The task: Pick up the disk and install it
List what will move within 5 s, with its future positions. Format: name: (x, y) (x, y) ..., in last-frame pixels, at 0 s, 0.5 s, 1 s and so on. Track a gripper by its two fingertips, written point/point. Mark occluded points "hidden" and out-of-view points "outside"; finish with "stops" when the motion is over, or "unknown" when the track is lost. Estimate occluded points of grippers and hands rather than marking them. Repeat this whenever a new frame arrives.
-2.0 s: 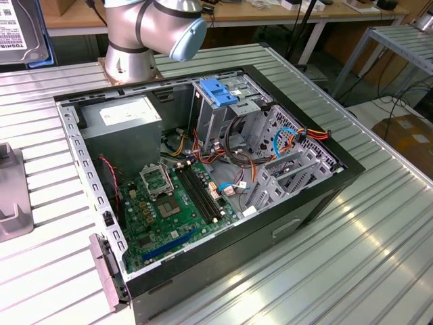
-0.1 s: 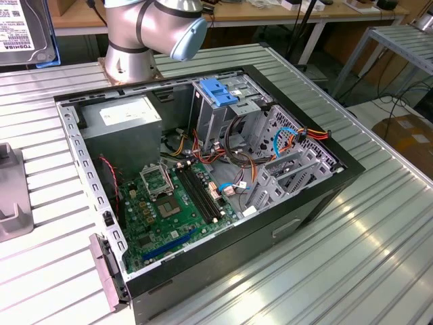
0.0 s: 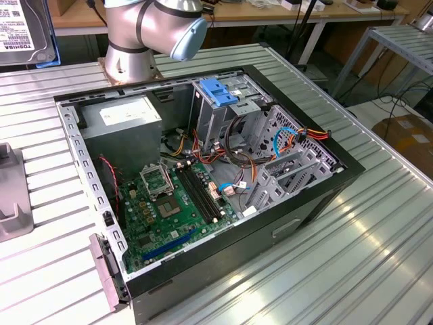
hard disk in blue caddy: (9, 19) (11, 19) (13, 19) (15, 19) (17, 19) (18, 19) (19, 19) (21, 19) (22, 19) stops

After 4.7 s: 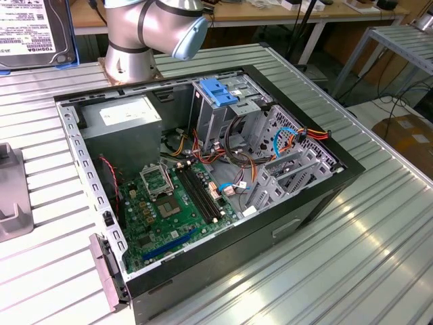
hard disk in blue caddy: (24, 20) (25, 20) (27, 20) (28, 20) (30, 20) (31, 20) (32, 20) (34, 20) (36, 20) stops

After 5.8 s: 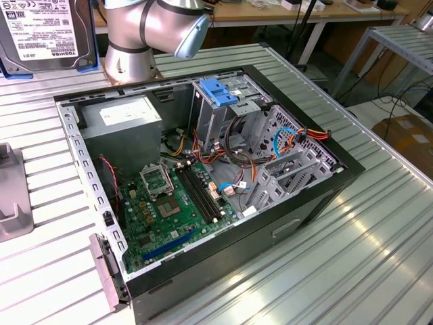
hard disk in blue caddy: (41, 21) (43, 21) (44, 21) (46, 21) (47, 22) (49, 22) (51, 22) (53, 22) (55, 23) stops

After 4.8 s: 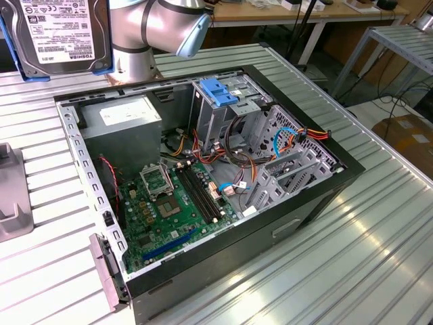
hard disk in blue caddy: (57, 23) (59, 23) (61, 23) (62, 24) (64, 24) (66, 24) (68, 24) (71, 25) (74, 26) (77, 27) (80, 28)
gripper: outside outside outside outside outside outside outside outside outside outside/(50, 2) outside/(53, 3)

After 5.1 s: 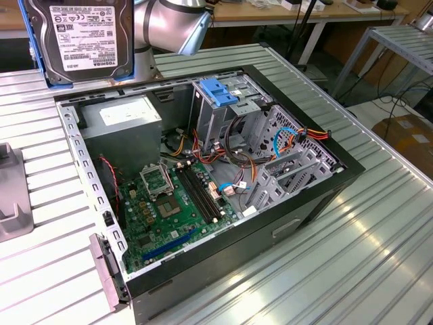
hard disk in blue caddy: (80, 28) (82, 29) (83, 29) (85, 30) (87, 31) (89, 32) (90, 32) (92, 33) (95, 34) (98, 35) (101, 36)
gripper: outside/(53, 3) outside/(55, 5) outside/(57, 6) outside/(59, 7) outside/(61, 8) outside/(63, 8) outside/(65, 9) outside/(68, 10) outside/(71, 12) outside/(73, 12) outside/(76, 13)

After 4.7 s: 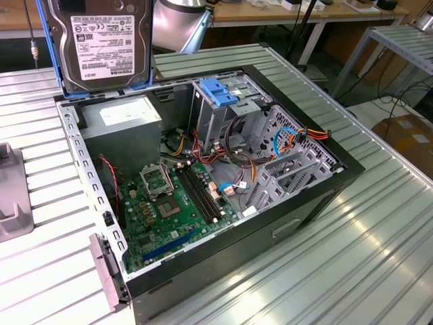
hard disk in blue caddy: (99, 35) (102, 37) (105, 38) (109, 40) (115, 42) (119, 44) (122, 45) (124, 46) (127, 47) (130, 48) (132, 49)
gripper: outside/(75, 13) outside/(78, 14) (75, 1)/(81, 16) (78, 4)/(85, 19) (86, 8)/(93, 23) (88, 9)/(95, 24) (91, 10)/(99, 26) (94, 11)/(101, 27) (97, 13)/(105, 28) (100, 14)/(107, 30) (102, 15)/(110, 31)

